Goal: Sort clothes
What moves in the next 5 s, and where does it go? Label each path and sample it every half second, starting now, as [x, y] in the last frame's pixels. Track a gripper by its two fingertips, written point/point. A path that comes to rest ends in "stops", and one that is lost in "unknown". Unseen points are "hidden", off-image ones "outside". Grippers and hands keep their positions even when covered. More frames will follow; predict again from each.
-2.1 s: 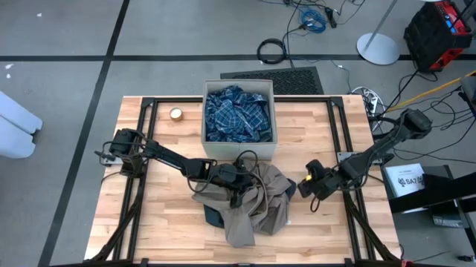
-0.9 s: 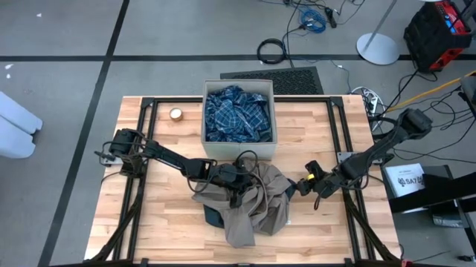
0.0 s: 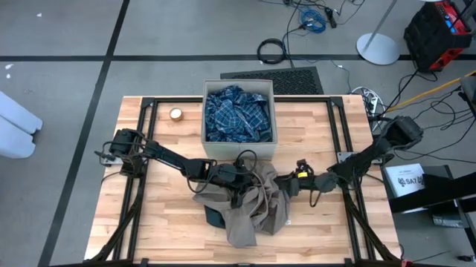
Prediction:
grey garment: [246, 202] [246, 202] [246, 202] [244, 203] [241, 205] [236, 208] [232, 212] [228, 212] [225, 212] [221, 211] [220, 207]
dark teal garment: [241, 203] [241, 203] [244, 203] [239, 204] [235, 207] [230, 212] [225, 217] [221, 213] [216, 210] [211, 206] [211, 205]
robot's left gripper: [256, 187]/[256, 187] [256, 188]/[256, 188] [253, 188]/[253, 189] [253, 189]/[253, 189] [252, 189]/[252, 189] [253, 193]/[253, 194] [252, 189]/[252, 189] [253, 186]/[252, 186] [248, 183]/[248, 183] [248, 187]/[248, 187] [240, 194]/[240, 195]
robot's right gripper: [273, 181]/[275, 178] [271, 177]/[274, 174] [290, 180]/[296, 181] [280, 183]/[286, 184] [263, 181]/[265, 182] [243, 188]/[245, 187] [240, 195]/[242, 193] [246, 197]/[243, 194] [244, 203]/[242, 199] [236, 207]/[234, 202] [235, 200]/[235, 194]

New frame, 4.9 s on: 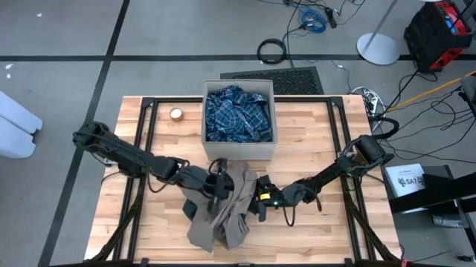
grey garment: [220, 207] [219, 207] [219, 201] [216, 198] [215, 198] [216, 200] [217, 198] [216, 198] [218, 193] [226, 178] [235, 163]
dark teal garment: [211, 205] [211, 205] [212, 199] [213, 196] [216, 196] [219, 195] [218, 194] [215, 194] [216, 191] [223, 181] [231, 170]
robot's left gripper: [241, 189]/[241, 189] [242, 192]/[239, 201] [243, 183]/[241, 194] [235, 167]/[235, 178] [220, 165]/[219, 177] [232, 184]/[231, 194] [236, 180]/[235, 190] [239, 179]/[238, 189] [234, 178]/[233, 188] [210, 173]/[209, 185] [185, 162]/[184, 173]
robot's right gripper: [235, 201]/[235, 195] [234, 202]/[233, 195] [229, 194]/[228, 187] [226, 194]/[226, 193] [226, 191]/[226, 190] [227, 191]/[230, 186] [225, 179]/[231, 175] [223, 176]/[228, 172] [222, 177]/[223, 177] [223, 177]/[224, 176] [235, 173]/[235, 173]

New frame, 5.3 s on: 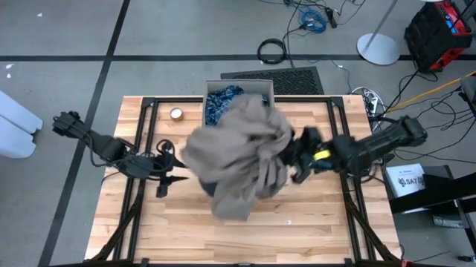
grey garment: [239, 154] [247, 83] [235, 73] [232, 88] [231, 104] [233, 115] [237, 121] [235, 123] [233, 123] [234, 122] [236, 120]
dark teal garment: [236, 163] [235, 100] [248, 88] [253, 105] [256, 116] [257, 124] [257, 129] [259, 128] [261, 126] stops
robot's left gripper: [188, 167]/[187, 178] [200, 178]/[199, 188] [201, 183]/[200, 193] [201, 183]/[200, 193] [201, 183]/[200, 192] [201, 183]/[200, 193] [201, 183]/[200, 193] [201, 183]/[200, 193] [203, 183]/[201, 193] [212, 149]/[214, 161] [232, 115]/[237, 124]
robot's right gripper: [264, 143]/[264, 143] [285, 68]/[284, 67] [251, 53]/[251, 52] [247, 58]/[247, 58] [238, 80]/[238, 80] [242, 111]/[243, 110] [249, 122]/[250, 122] [243, 117]/[246, 115] [239, 101]/[246, 96] stops

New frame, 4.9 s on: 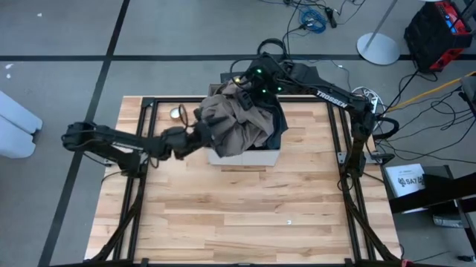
robot's left gripper: [228, 118]/[234, 127] [240, 118]/[245, 127] [242, 120]/[247, 129] [240, 122]/[245, 130] [225, 114]/[229, 123] [202, 119]/[207, 128] [189, 121]/[194, 129] [197, 119]/[202, 126] [201, 104]/[202, 104] [222, 115]/[222, 115] [226, 121]/[226, 121]
robot's right gripper: [238, 100]/[245, 94] [242, 101]/[249, 95] [248, 93]/[254, 87] [241, 121]/[243, 118] [238, 122]/[238, 122] [237, 126]/[237, 126] [238, 127]/[238, 127] [237, 128]/[237, 128] [237, 127]/[237, 127] [242, 119]/[242, 119] [231, 121]/[231, 121]

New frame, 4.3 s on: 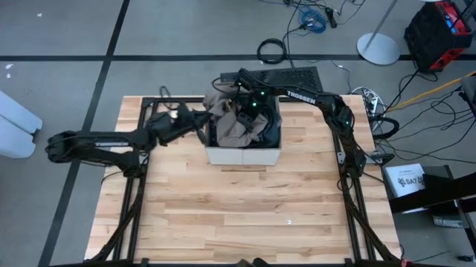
robot's left gripper: [214, 110]/[214, 110] [227, 122]/[227, 122] [225, 111]/[225, 111] [239, 119]/[239, 119] [237, 125]/[238, 127] [225, 121]/[228, 131] [210, 100]/[214, 111] [196, 102]/[201, 113] [228, 111]/[232, 122] [237, 115]/[242, 125] [237, 124]/[241, 135]
robot's right gripper: [240, 123]/[240, 123] [233, 117]/[233, 117] [236, 124]/[236, 124] [236, 101]/[236, 101] [226, 106]/[226, 106] [224, 112]/[224, 112] [233, 115]/[233, 115] [235, 118]/[235, 118] [232, 119]/[232, 119] [229, 117]/[234, 113] [235, 113]/[241, 107]

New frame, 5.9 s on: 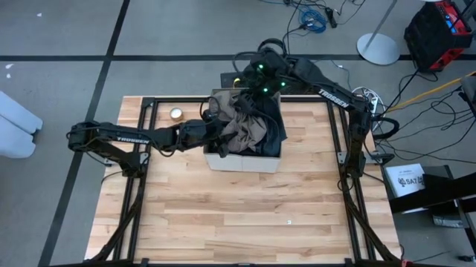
robot's left gripper: [232, 123]/[237, 133] [231, 123]/[236, 134] [222, 119]/[225, 131] [202, 111]/[205, 123] [203, 112]/[206, 124] [203, 112]/[206, 124] [195, 108]/[198, 120] [187, 117]/[189, 128] [178, 133]/[179, 143] [176, 135]/[176, 145] [175, 133]/[175, 144]
robot's right gripper: [234, 104]/[240, 98] [264, 108]/[271, 103] [280, 94]/[280, 94] [255, 116]/[255, 116] [251, 121]/[251, 121] [251, 106]/[251, 104] [265, 95]/[270, 90] [285, 121]/[288, 115] [303, 153]/[304, 149] [298, 158]/[298, 158] [295, 164]/[295, 164]

